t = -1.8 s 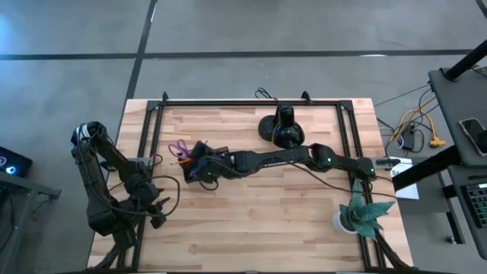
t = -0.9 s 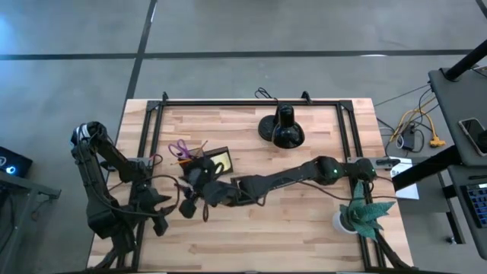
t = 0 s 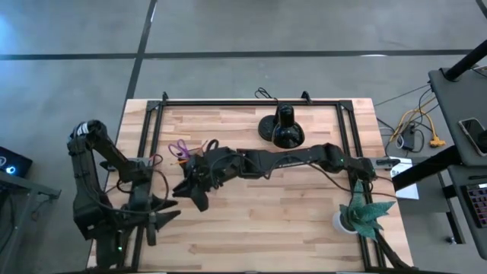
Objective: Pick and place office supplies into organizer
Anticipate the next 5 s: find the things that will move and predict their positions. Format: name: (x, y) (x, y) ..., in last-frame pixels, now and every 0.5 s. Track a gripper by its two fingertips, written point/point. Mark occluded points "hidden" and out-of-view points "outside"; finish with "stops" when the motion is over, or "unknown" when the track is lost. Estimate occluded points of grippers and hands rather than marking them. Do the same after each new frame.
robot's left gripper: (178, 202)/(180, 209) (166, 212)/(165, 222) (160, 226)/(158, 237) (157, 234)/(152, 245) (157, 242)/(148, 253) (171, 213)/(163, 221) (160, 195)/(151, 202) (169, 197)/(162, 205) (189, 162)/(187, 170) (183, 142)/(183, 149) (182, 146)/(183, 153)
robot's right gripper: (173, 195)/(174, 192) (172, 198)/(174, 194) (171, 210)/(173, 207) (170, 241)/(169, 235) (173, 248)/(172, 243) (177, 224)/(177, 220) (224, 193)/(224, 189) (228, 194)/(226, 190) (241, 157)/(240, 153) (257, 143)/(256, 139) (259, 150)/(258, 146)

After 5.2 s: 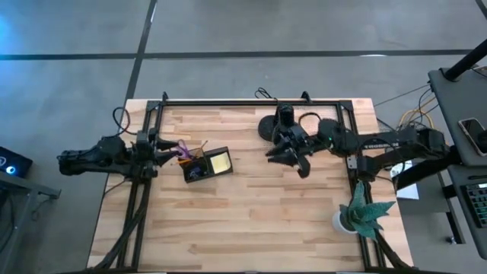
robot's left gripper: (182, 146)/(182, 153) (183, 146)/(184, 152) (181, 138)/(183, 144) (179, 135)/(182, 141) (178, 134)/(181, 141) (178, 134)/(180, 140) (183, 157)/(182, 165) (190, 159)/(190, 167) (193, 162)/(193, 170) (187, 170)/(183, 178) (178, 199)/(171, 204)
robot's right gripper: (267, 156)/(265, 153) (294, 158)/(293, 154) (310, 158)/(308, 154) (312, 162)/(310, 158) (309, 163)/(308, 159) (308, 164)/(307, 160) (308, 164)/(307, 160) (307, 164)/(306, 160) (304, 168)/(304, 163) (311, 170)/(309, 166) (311, 172)/(309, 168)

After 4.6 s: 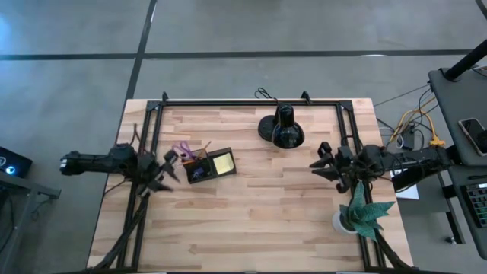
robot's left gripper: (184, 181)/(179, 188) (180, 199)/(174, 204) (190, 199)/(187, 203) (202, 171)/(203, 177) (198, 196)/(194, 202) (206, 177)/(204, 184) (203, 180)/(201, 187) (197, 173)/(194, 180) (184, 162)/(181, 170) (177, 159)/(173, 167) (188, 166)/(185, 173)
robot's right gripper: (311, 171)/(309, 167) (311, 172)/(309, 168) (311, 172)/(309, 168) (311, 172)/(309, 168) (311, 174)/(309, 171) (312, 181)/(310, 176) (313, 181)/(310, 176) (325, 175)/(323, 170) stops

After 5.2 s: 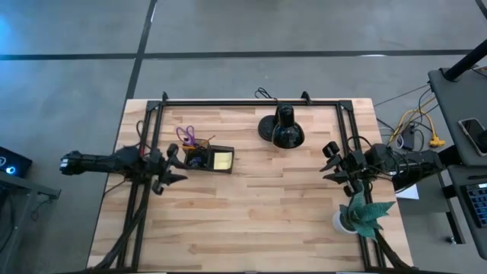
robot's left gripper: (192, 170)/(189, 178) (193, 171)/(190, 178) (194, 172)/(191, 179) (194, 160)/(193, 168) stops
robot's right gripper: (322, 177)/(320, 172) (322, 176)/(320, 172) (322, 176)/(320, 172) (322, 176)/(320, 172) (322, 176)/(320, 172) (322, 176)/(320, 172) (322, 176)/(320, 171) (315, 156)/(315, 151) stops

